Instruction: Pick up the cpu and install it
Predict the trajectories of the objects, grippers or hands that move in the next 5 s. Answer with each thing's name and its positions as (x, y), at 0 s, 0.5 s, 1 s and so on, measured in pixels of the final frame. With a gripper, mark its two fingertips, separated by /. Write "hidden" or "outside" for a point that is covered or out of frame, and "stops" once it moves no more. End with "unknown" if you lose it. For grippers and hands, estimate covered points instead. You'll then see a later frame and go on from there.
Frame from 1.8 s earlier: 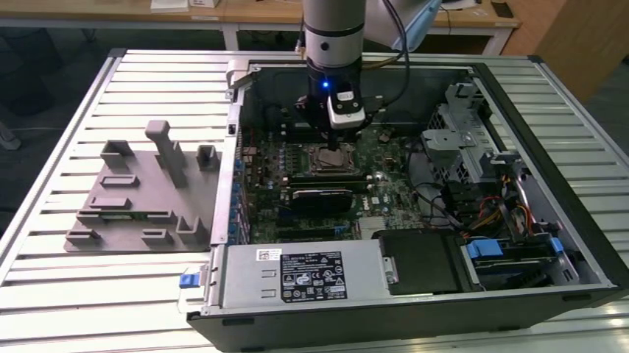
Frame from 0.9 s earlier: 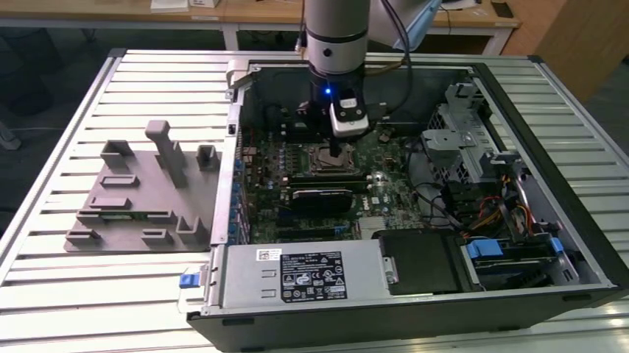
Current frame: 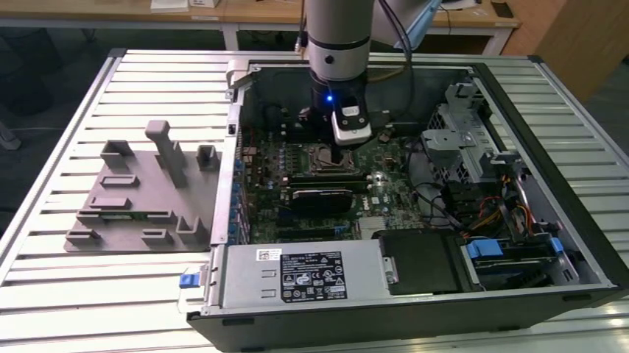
gripper: (335, 164)/(335, 164) (334, 166)/(334, 166) (332, 167)/(331, 167) (330, 168)/(330, 168) (327, 169)/(327, 169) (323, 170)/(322, 170) stops

